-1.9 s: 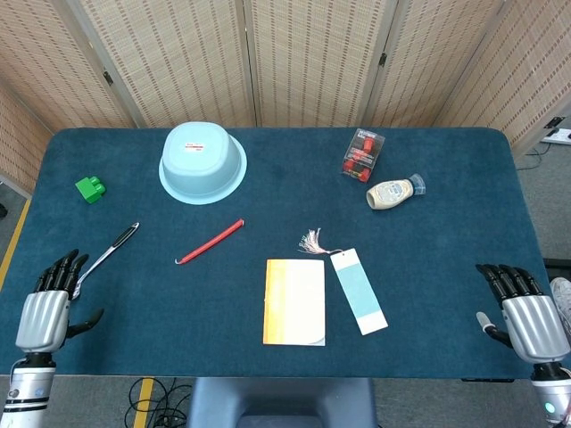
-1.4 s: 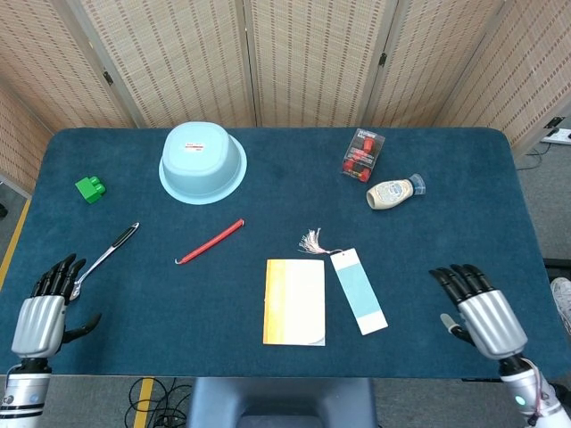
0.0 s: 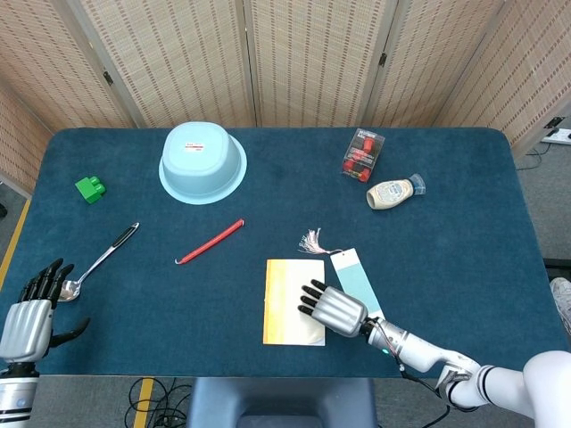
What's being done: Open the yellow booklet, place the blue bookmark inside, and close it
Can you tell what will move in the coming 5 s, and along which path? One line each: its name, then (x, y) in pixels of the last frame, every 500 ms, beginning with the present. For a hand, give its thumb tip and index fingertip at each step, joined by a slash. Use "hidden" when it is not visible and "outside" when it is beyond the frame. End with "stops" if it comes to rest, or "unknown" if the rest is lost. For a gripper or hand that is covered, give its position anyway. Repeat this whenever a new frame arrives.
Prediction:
yellow and white booklet: (294, 302) (292, 301) (287, 299) (285, 297) (281, 294) (277, 290) (272, 285) (279, 283) (304, 288) (314, 291) (305, 291)
right robot hand: (321, 321)/(299, 309) (318, 320)/(294, 309) (313, 318)/(289, 309) (311, 318)/(287, 309) (309, 318)/(285, 309) (304, 315)/(282, 306) (298, 309)/(279, 299) (303, 302)/(287, 289) (326, 304)/(315, 290) (315, 311)/(301, 302) (270, 314)/(249, 308)

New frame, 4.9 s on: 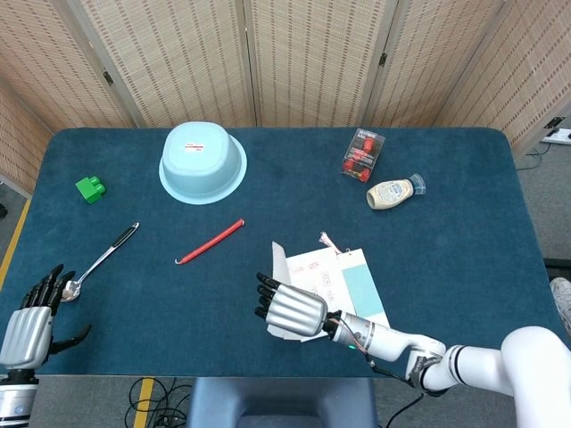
yellow and white booklet: (309, 292) (290, 284) (286, 281) (281, 283) stops
left robot hand: (90, 325)/(74, 272) (87, 328)/(70, 275) (86, 329)/(69, 275) (88, 328)/(71, 275) (94, 328)/(79, 274) (97, 328)/(84, 274) (102, 330)/(89, 276) (106, 330)/(95, 275) stops
right robot hand: (276, 317)/(255, 311) (246, 301)/(226, 294) (235, 293)/(213, 283) (242, 290)/(210, 268) (311, 293)/(284, 272) (339, 303)/(324, 293) (346, 304)/(331, 295) (355, 306)/(343, 297) (360, 304)/(349, 295) (358, 304)/(347, 294) (354, 301)/(344, 291)

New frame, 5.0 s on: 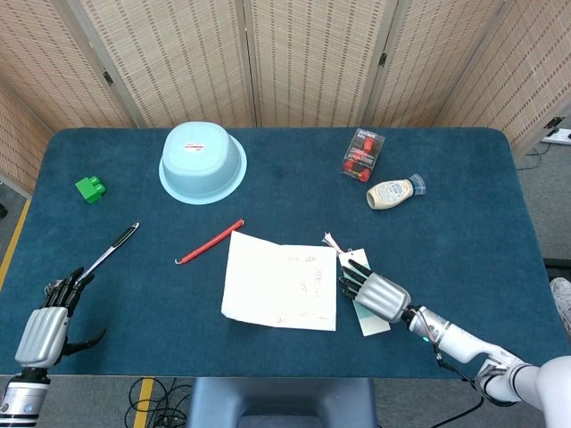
blue bookmark with tassel: (364, 292) (373, 290) (389, 289) (388, 288) (385, 285) (372, 279) stops
right robot hand: (354, 301)/(344, 291) (367, 297)/(357, 285) (390, 296)/(378, 280) (390, 301)/(378, 287) (377, 296)/(366, 284) (368, 291)/(357, 280) (362, 287)/(352, 276) stops

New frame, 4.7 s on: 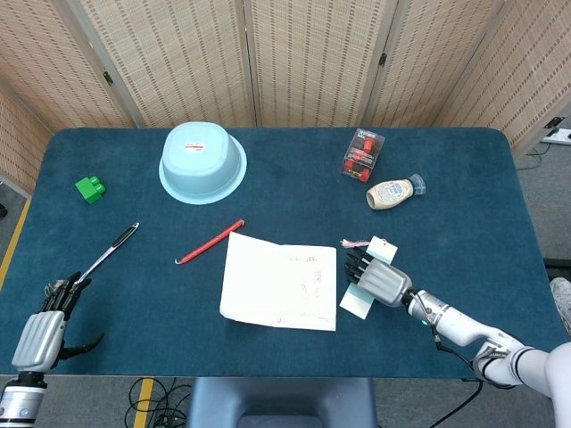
blue bookmark with tassel: (368, 277) (369, 277) (366, 275) (342, 274) (309, 281) (295, 286) (290, 286) stops
right robot hand: (359, 287)/(349, 277) (359, 288)/(349, 278) (356, 286)/(346, 276) (332, 289)/(323, 280) (301, 299)/(291, 292) (288, 304)/(277, 299) (283, 305)/(271, 299) (281, 304)/(268, 297) (282, 303)/(263, 289) (295, 311)/(270, 295) (296, 328)/(277, 313)

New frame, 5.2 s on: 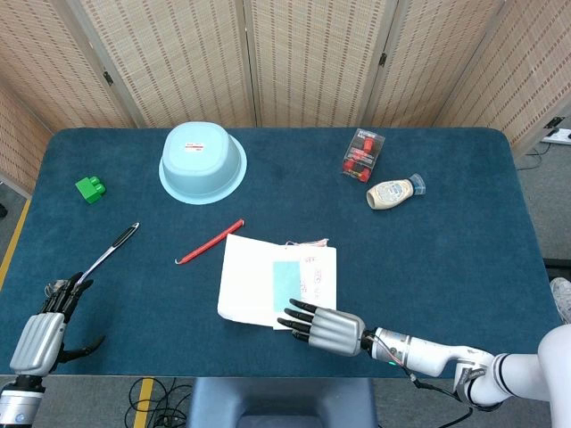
yellow and white booklet: (278, 284) (278, 284) (278, 284) (278, 284) (278, 284) (278, 284) (278, 284) (280, 283) (299, 283) (306, 285) (306, 286)
left robot hand: (104, 336)/(93, 281) (102, 338)/(90, 283) (101, 339)/(89, 284) (100, 336)/(88, 280) (109, 320)/(101, 266) (143, 291)/(150, 242) (191, 284)/(211, 240) (227, 296)/(251, 244) (269, 293)/(288, 241) (288, 300)/(308, 249) (252, 303)/(266, 252)
right robot hand: (294, 334)/(277, 320) (285, 338)/(270, 325) (285, 334)/(270, 321) (284, 331)/(268, 317) (308, 304)/(295, 287) (360, 264)/(352, 243) (370, 260)/(365, 241) (378, 254)/(375, 235) (383, 243)/(383, 225) (384, 242)/(385, 224) (406, 258)/(404, 234)

